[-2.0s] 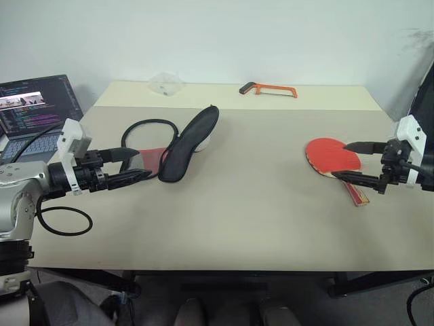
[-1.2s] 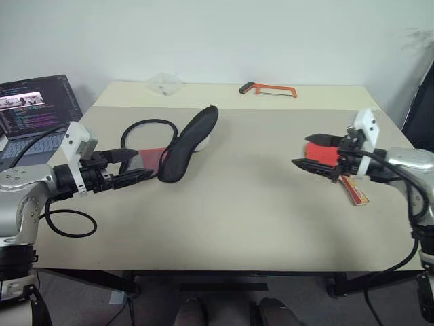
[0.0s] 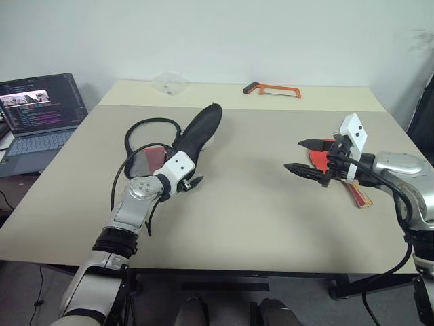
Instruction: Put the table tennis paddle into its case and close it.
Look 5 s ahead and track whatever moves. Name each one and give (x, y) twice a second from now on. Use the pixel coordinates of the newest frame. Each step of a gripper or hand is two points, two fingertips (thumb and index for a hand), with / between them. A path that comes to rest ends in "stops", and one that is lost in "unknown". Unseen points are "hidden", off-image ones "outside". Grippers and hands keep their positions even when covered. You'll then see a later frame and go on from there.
black and red paddle case: (174, 144) (213, 139) (246, 139) (262, 145) (279, 151) (279, 153) (279, 158) (281, 158) (281, 156) (272, 149) (245, 132)
blue and white plush keychain: (203, 139) hidden hidden hidden (262, 143) (261, 143) (261, 143) (262, 141) (261, 140) (253, 137) (232, 132)
left gripper: (188, 161)/(203, 177) (216, 153)/(228, 163) (243, 152)/(253, 159) (260, 165)/(269, 171) (277, 177)/(285, 183) (270, 164)/(281, 175) (203, 117)/(217, 122) (230, 141)/(235, 143) (236, 157)/(240, 159) (225, 153)/(228, 155) (204, 139)/(207, 140)
right gripper: (298, 143)/(283, 165) (298, 143)/(283, 165) (299, 142)/(285, 165) (307, 137)/(292, 162) (314, 133)/(300, 159) (316, 128)/(301, 153) (317, 122)/(302, 147) (320, 134)/(307, 145) (325, 134)/(312, 143) (325, 133)/(311, 141) (321, 132)/(307, 139)

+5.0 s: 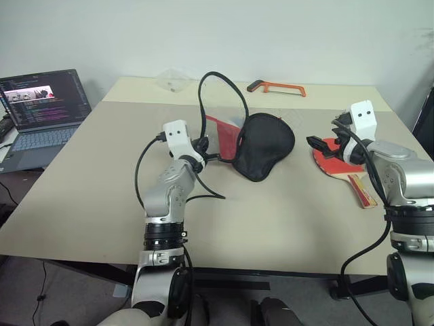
black and red paddle case: (245, 132) (262, 139) (256, 145) (254, 146) (251, 147) (247, 148) (243, 149) (243, 148) (258, 151) stops
blue and white plush keychain: (232, 132) (223, 131) (224, 131) (224, 131) (222, 131) (220, 131) stops
left gripper: (204, 139)/(207, 140) (228, 143)/(231, 145) (219, 154)/(222, 156) (216, 152)/(220, 154) (195, 152)/(203, 157) (174, 153)/(187, 159) (176, 164)/(186, 174) (174, 163)/(184, 173) (174, 160)/(186, 170) (177, 159)/(189, 168) (182, 158)/(193, 168)
right gripper: (321, 132)/(307, 139) (317, 134)/(303, 141) (315, 137)/(300, 144) (311, 140)/(296, 147) (301, 151)/(287, 157) (292, 162)/(277, 168) (278, 170)/(266, 175) (270, 177)/(265, 179) (296, 177)/(292, 180) (298, 175)/(294, 180) (344, 147)/(328, 159)

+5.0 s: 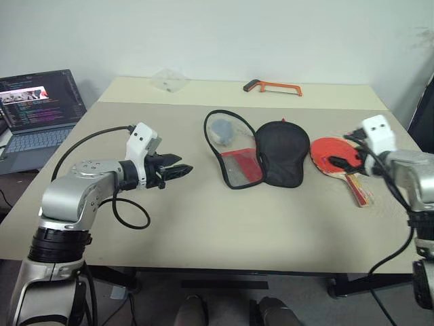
red table tennis paddle: (337, 162) (337, 162) (336, 162) (314, 139) (278, 134) (278, 141) (276, 142) (279, 144) stops
left gripper: (182, 158)/(193, 168) (195, 153)/(205, 164) (196, 154)/(205, 164) (194, 155)/(204, 164) (192, 156)/(203, 165) (192, 158)/(202, 167) (192, 159)/(202, 168) (191, 159)/(202, 169) (191, 156)/(202, 165) (193, 157)/(201, 165) (203, 164)/(208, 169)
right gripper: (344, 147)/(328, 159) (352, 176)/(338, 184) (344, 177)/(336, 179) (323, 159)/(316, 161) (286, 155)/(279, 157) (282, 157)/(274, 159) (279, 158)/(271, 160) (282, 159)/(272, 161) (299, 148)/(285, 151) (317, 140)/(302, 150) (310, 154)/(293, 176)

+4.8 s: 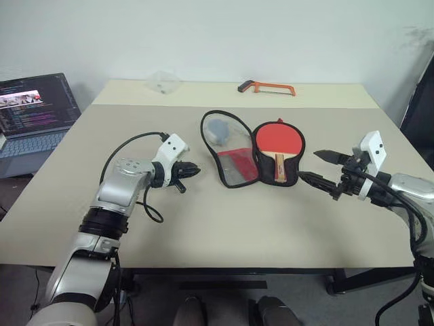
black and red paddle case: (254, 151) (254, 151) (264, 151) (273, 150) (281, 150) (277, 150) (273, 150) (269, 155) (264, 168) (260, 189) (255, 210)
red table tennis paddle: (279, 146) (283, 147) (282, 146) (281, 146) (281, 146) (277, 145) (273, 145) (269, 150) (265, 164) (260, 183) (254, 203)
blue and white plush keychain: (218, 132) (218, 132) (219, 132) (219, 132) (220, 132) (217, 132) (214, 132) (213, 133) (214, 135) (221, 140) (234, 151)
left gripper: (197, 166)/(201, 170) (214, 162)/(218, 166) (217, 154)/(223, 161) (219, 146)/(229, 157) (212, 141)/(227, 158) (205, 152)/(220, 171) (198, 163)/(213, 184) (194, 167)/(209, 189) stops
right gripper: (313, 153)/(297, 173) (304, 155)/(288, 180) (307, 156)/(296, 173) (311, 158)/(304, 166) (312, 162)/(309, 163) (296, 161)/(293, 163) (280, 161)/(277, 162) (271, 170)/(268, 171) (268, 191)/(265, 193) (267, 220)/(264, 223) (267, 247)/(264, 251)

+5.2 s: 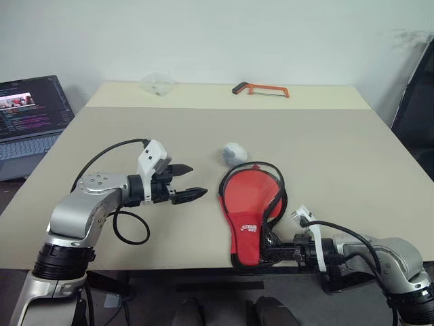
black and red paddle case: (252, 212) (260, 213) (262, 213) (264, 214) (264, 214) (264, 214) (265, 214) (265, 215) stops
red table tennis paddle: (252, 204) (258, 204) (261, 204) (264, 206) (264, 206) (264, 206) (264, 206) (265, 206) stops
blue and white plush keychain: (235, 155) (237, 153) (241, 154) (247, 154) (247, 154) (247, 154) (251, 151) (258, 144) (265, 137) (278, 135) (291, 142)
white handheld controller: hidden hidden hidden hidden hidden hidden hidden hidden (73, 132) (81, 137) (87, 142)
left gripper: (193, 168)/(207, 190) (199, 168)/(212, 190) (248, 185)/(264, 205) (253, 188)/(269, 208) (231, 145)/(248, 161) (244, 144)/(259, 160) (249, 146)/(260, 160) (255, 140)/(264, 149) (261, 135)/(268, 139) (273, 134)/(280, 134) (288, 140)/(294, 140)
right gripper: (265, 249)/(262, 253) (286, 230)/(273, 249) (296, 145)/(283, 162) (275, 138)/(257, 147) (268, 174)/(254, 186) (264, 181)/(247, 194) (265, 182)/(247, 194) (261, 188)/(244, 200) (258, 194)/(240, 207) (257, 198)/(240, 211) (258, 200)/(241, 212)
human hand: outside outside outside outside outside outside outside outside (83, 151)/(86, 122) (90, 156)/(97, 128) (95, 160)/(104, 133)

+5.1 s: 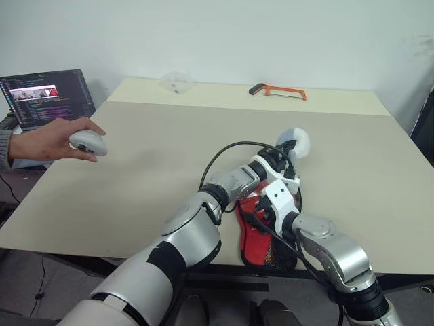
blue and white plush keychain: (294, 143) (283, 153) (276, 158) (276, 158) (276, 158) (278, 158) (279, 159) (278, 156) (284, 154) (314, 171) (334, 192)
white handheld controller: (88, 143) (50, 162) hidden hidden hidden hidden hidden hidden hidden hidden hidden
left gripper: (291, 141)/(296, 141) (279, 149)/(286, 151) (267, 146)/(279, 153) (231, 134)/(241, 158) (255, 175)/(272, 197) (256, 180)/(271, 200) (265, 182)/(279, 202) (268, 183)/(282, 202) stops
right gripper: (258, 200)/(241, 213) (256, 201)/(238, 214) (256, 200)/(239, 214) (279, 196)/(270, 221) (306, 136)/(284, 142) (286, 143)/(268, 147) (281, 148)/(266, 152) (279, 151)/(267, 154) (282, 152)/(274, 156) (314, 166)/(307, 174) (337, 186)/(332, 196)
human hand: (96, 160)/(105, 134) (56, 179)/(77, 146) outside outside outside outside outside outside outside outside outside

